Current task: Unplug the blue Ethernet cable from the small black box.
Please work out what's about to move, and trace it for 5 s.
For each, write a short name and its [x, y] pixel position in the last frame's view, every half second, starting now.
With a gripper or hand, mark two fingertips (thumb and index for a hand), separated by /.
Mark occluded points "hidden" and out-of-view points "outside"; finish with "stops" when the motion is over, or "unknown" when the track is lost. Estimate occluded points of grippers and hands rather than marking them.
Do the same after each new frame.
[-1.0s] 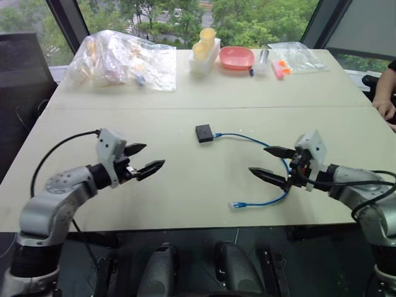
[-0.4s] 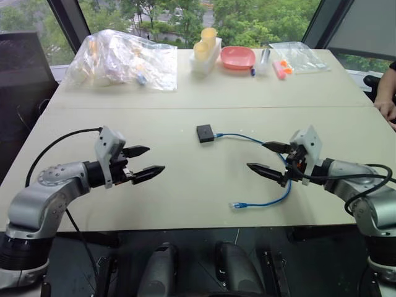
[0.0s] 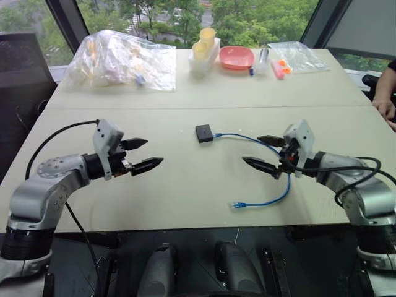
small black box: [204, 134] [202, 133] [200, 133] [198, 127] [207, 105] [210, 92] [206, 95] [204, 93] [202, 81] [206, 87] [208, 91]
blue Ethernet cable: [288, 170] [286, 170] [285, 170] [280, 171] [286, 162] [290, 157] [288, 157] [278, 154] [282, 144] [294, 148] [298, 152]
left gripper: [148, 141]/[164, 158] [139, 130]/[153, 149] [131, 129]/[146, 147] [138, 115]/[153, 133] [168, 97]/[178, 107] [192, 85]/[199, 89] [202, 83]/[209, 86] [202, 81]/[205, 83] [197, 69]/[199, 71] [201, 74]/[203, 76] [205, 77]/[207, 79]
right gripper: [257, 138]/[242, 158] [224, 120]/[214, 138] [220, 132]/[214, 143] [214, 134]/[213, 136] [228, 112]/[226, 114] [235, 98]/[233, 102] [236, 99]/[231, 106] [250, 99]/[231, 118] [233, 109]/[223, 108] [227, 97]/[224, 95] [223, 96]/[220, 95]
human hand on the left: [394, 110]/[387, 119] [391, 108]/[384, 117] [390, 108]/[383, 118] [385, 105]/[379, 115] [388, 105]/[381, 115] [390, 106]/[383, 116] [394, 109]/[387, 118] stops

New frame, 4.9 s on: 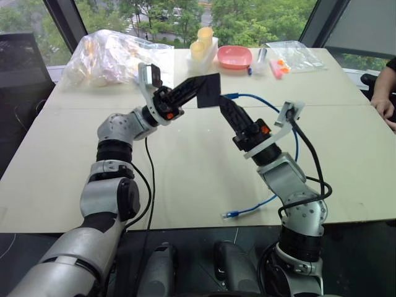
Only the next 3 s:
small black box: [209, 90] [208, 92] [191, 89] [209, 106] [215, 120] [215, 132] [218, 137]
blue Ethernet cable: [297, 152] [302, 152] [313, 151] [326, 157] [324, 167] [317, 177] [314, 181]
left gripper: [205, 77]/[207, 79] [204, 78]/[207, 80] [185, 76]/[188, 78] [209, 96]/[211, 99] [217, 108]/[223, 113] [218, 115]/[230, 125] [215, 116]/[233, 132]
right gripper: [223, 97]/[220, 95] [223, 95]/[220, 95] [251, 89]/[247, 89] [268, 100]/[265, 102] [267, 116]/[257, 117] [262, 131]/[245, 132] [259, 138]/[238, 139]

